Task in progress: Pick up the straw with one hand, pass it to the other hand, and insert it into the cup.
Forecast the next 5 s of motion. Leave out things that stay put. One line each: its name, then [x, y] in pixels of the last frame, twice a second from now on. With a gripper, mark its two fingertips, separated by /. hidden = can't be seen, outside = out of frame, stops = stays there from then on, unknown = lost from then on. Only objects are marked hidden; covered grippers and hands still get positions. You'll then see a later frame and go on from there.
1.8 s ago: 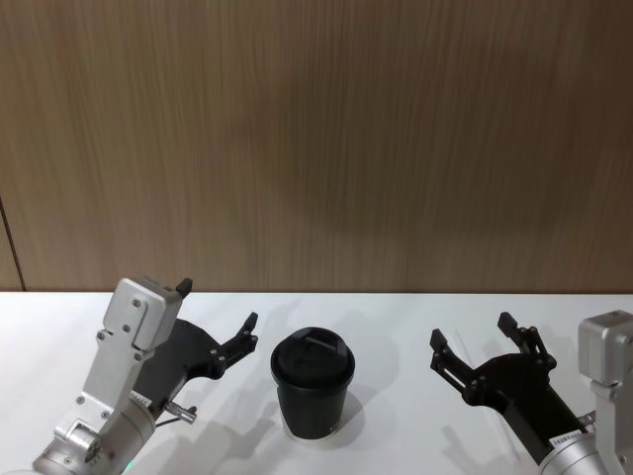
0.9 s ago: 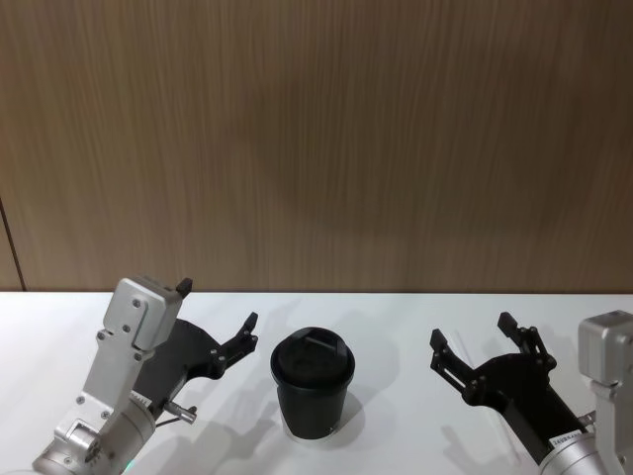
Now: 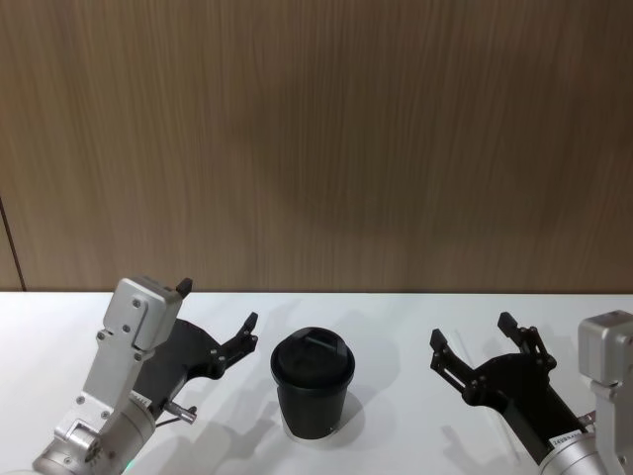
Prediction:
robot's right gripper: [438, 333]/[504, 316] [439, 333]/[505, 316] [445, 343]/[510, 323] [447, 345]/[512, 325] [459, 352]/[524, 331] [474, 370]/[539, 349] [480, 386]/[543, 365] [481, 400]/[544, 378] [483, 410]/[545, 387] [485, 419]/[546, 397] [486, 423]/[547, 405]

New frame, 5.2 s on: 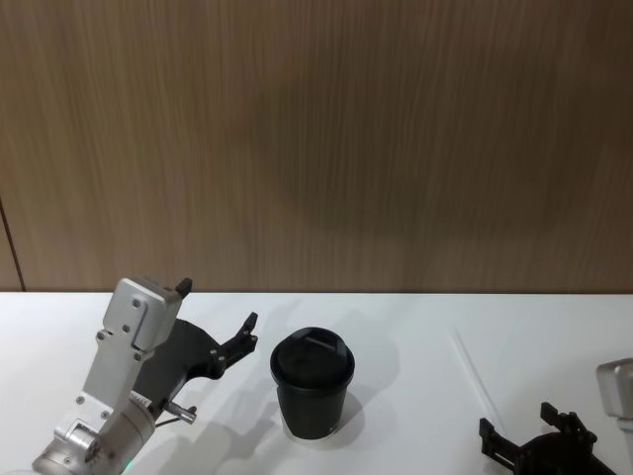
white plastic straw: [486, 396] [486, 396] [486, 396] [486, 396] [486, 396] [489, 396] [482, 395] [491, 381] [491, 322] [491, 262] [479, 214]
robot's right gripper: [485, 423]/[545, 406] [483, 423]/[541, 410] [479, 428]/[536, 413] [480, 433]/[536, 416] [489, 431]/[528, 419] [504, 428]/[516, 425] [511, 428]/[513, 427] [518, 408]/[520, 408] [530, 358]/[532, 358] [533, 298]/[535, 297] [517, 255]/[519, 254]

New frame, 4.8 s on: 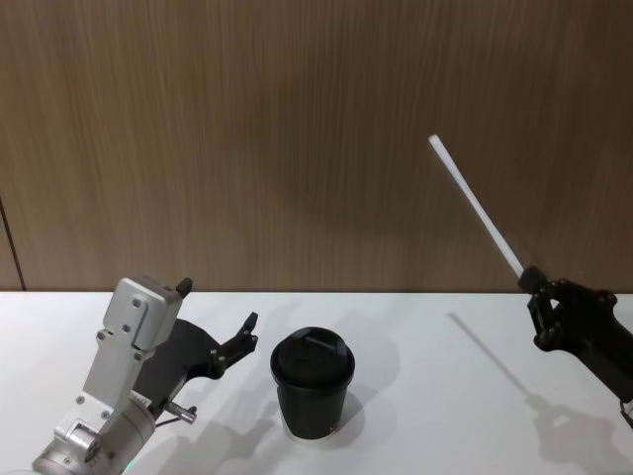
white plastic straw: [492, 227] [460, 194] [413, 189] [364, 201] [342, 209] [336, 211] stops
robot's left gripper: [189, 280]/[252, 314] [189, 280]/[252, 314] [189, 280]/[252, 314] [189, 280]/[252, 314] [178, 276]/[241, 309] [162, 271]/[222, 297] [177, 266]/[225, 282] [221, 243]/[256, 252] [273, 222]/[299, 233] [277, 218]/[293, 237] [293, 208]/[305, 236]
robot's right gripper: [526, 269]/[528, 268] [500, 246]/[502, 244] [467, 249]/[468, 247] [430, 266]/[431, 264] [417, 273]/[418, 271] [414, 276]/[415, 273] stops

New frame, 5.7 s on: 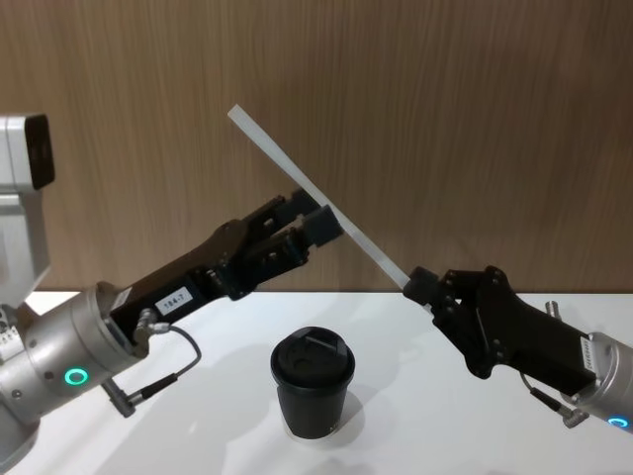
white plastic straw: [335, 212] [335, 212] [335, 212] [335, 211] [335, 210] [335, 210] [333, 211] [323, 218] [311, 232] [290, 249] [274, 261]
robot's left gripper: [320, 187]/[336, 213] [331, 182]/[352, 204] [339, 183]/[355, 197] [341, 190]/[345, 194] [339, 193]/[340, 194] [339, 193]/[340, 194] [338, 194]/[339, 194] [329, 203]/[331, 205] [319, 222]/[321, 224] [298, 241]/[300, 243] [282, 252]/[284, 254]
robot's right gripper: [413, 277]/[413, 274] [413, 277]/[413, 274] [413, 277]/[413, 274] [413, 277]/[413, 274] [413, 277]/[413, 274] [407, 284]/[410, 263] [401, 301]/[411, 247] [402, 311]/[414, 240] stops

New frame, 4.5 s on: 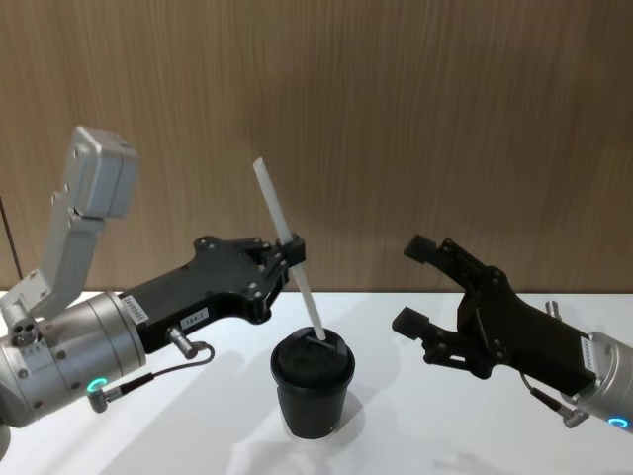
white plastic straw: [290, 249] [274, 261] [272, 266] [272, 267] [277, 268] [283, 271] [285, 274] [286, 274] [289, 272] stops
robot's left gripper: [298, 241]/[300, 243] [282, 252]/[284, 254] [280, 257]/[282, 258] [280, 258]/[282, 260] [284, 259]/[287, 260] [290, 261]/[292, 263] [293, 264]/[295, 266] [293, 265]/[296, 267] [295, 263]/[297, 264] stops

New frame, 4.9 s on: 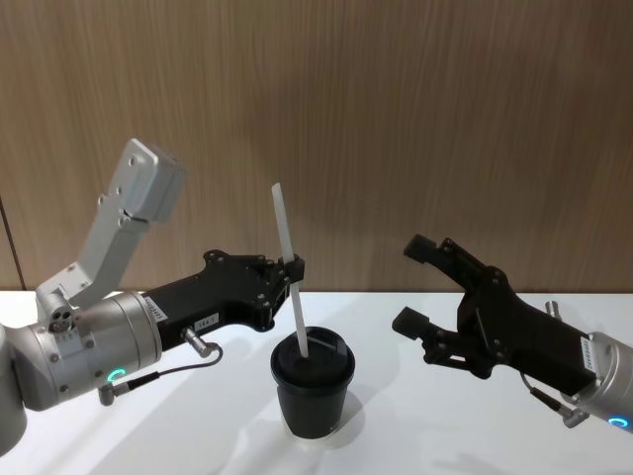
white plastic straw: [291, 270] [293, 275] [296, 282] [295, 286] [294, 291] [295, 359] [296, 366] stops
robot's left gripper: [298, 261]/[300, 263] [300, 266]/[303, 268] [304, 273]/[306, 275] [302, 276]/[305, 278] [300, 279]/[302, 280] [295, 272]/[313, 287] [285, 264]/[326, 297] [281, 242]/[332, 284] [292, 206]/[347, 253] [300, 185]/[358, 235] [301, 178]/[361, 229]
robot's right gripper: [402, 311]/[414, 240] [402, 311]/[414, 240] [402, 311]/[414, 240] [402, 311]/[414, 240] [402, 311]/[414, 240] [402, 311]/[414, 240] [402, 311]/[414, 240] [405, 267]/[428, 211] [404, 223]/[433, 187] [401, 201]/[428, 179] [401, 195]/[427, 177]

